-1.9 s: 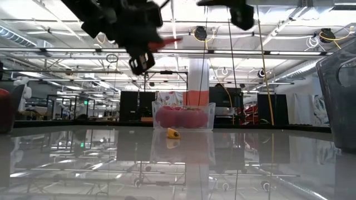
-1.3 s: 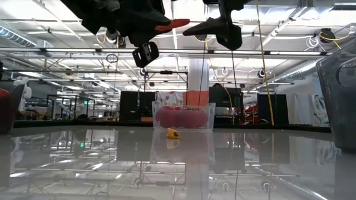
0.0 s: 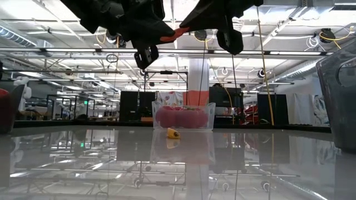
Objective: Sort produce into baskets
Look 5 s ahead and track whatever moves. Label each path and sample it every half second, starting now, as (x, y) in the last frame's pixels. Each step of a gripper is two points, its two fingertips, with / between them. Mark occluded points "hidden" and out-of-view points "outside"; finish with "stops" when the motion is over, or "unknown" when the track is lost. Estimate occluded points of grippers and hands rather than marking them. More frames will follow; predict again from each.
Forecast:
red chili pepper: (176, 34) (185, 29) hidden hidden hidden hidden hidden hidden hidden hidden hidden
small yellow pepper: (173, 134) (173, 134) (173, 134) (173, 134) (173, 134) (173, 134) (176, 134) (183, 134) (190, 134) (193, 134) (193, 134)
robot's left gripper: (175, 39)/(174, 36) (176, 54)/(174, 35) (161, 83)/(159, 71) (162, 82)/(160, 71) (157, 86)/(155, 76) (120, 113)/(116, 106) (102, 99)/(96, 96) (102, 80)/(98, 77) (104, 79)/(100, 77) (105, 79)/(102, 76) (106, 78)/(103, 75)
robot's right gripper: (181, 29)/(182, 29) (190, 25)/(190, 25) outside outside outside (218, 60)/(228, 71) (163, 102)/(173, 109) (157, 129)/(169, 132) (160, 130)/(172, 133) (168, 130)/(179, 132) (177, 134)/(189, 135)

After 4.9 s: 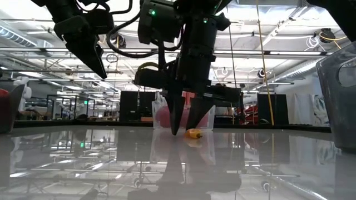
small yellow pepper: (193, 134) (194, 134) (198, 124) hidden hidden hidden hidden hidden hidden hidden hidden
robot's left gripper: (106, 78)/(103, 75) (107, 78)/(104, 75) (109, 77)/(107, 74) (120, 70)/(119, 65) (121, 69)/(120, 64) (127, 64)/(126, 59) (124, 64)/(123, 57) (118, 34)/(117, 21) (103, 27)/(103, 16) (102, 34)/(105, 26) (84, 7)/outside
robot's right gripper: (177, 133)/(188, 134) (186, 136)/(198, 137) (193, 128)/(194, 128) (248, 46)/(249, 46) (353, 19)/(353, 20) outside (319, 20)/(323, 24) (234, 15)/(234, 15) (239, 53)/(239, 53) (201, 58)/(201, 58) (206, 42)/(206, 42)

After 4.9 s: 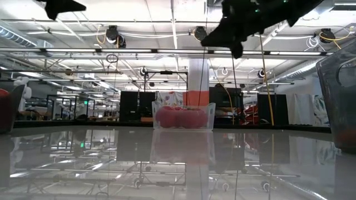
robot's left gripper: (90, 11)/outside (79, 14)/(77, 1) (98, 49)/(97, 35) (98, 63)/(97, 51) (98, 65)/(98, 53) stops
robot's right gripper: (199, 44)/(199, 44) (233, 42)/(233, 42) (253, 53)/(253, 53) (267, 64)/(267, 64) (276, 71)/(276, 71) (273, 72)/(273, 72) (276, 65)/(276, 65) stops

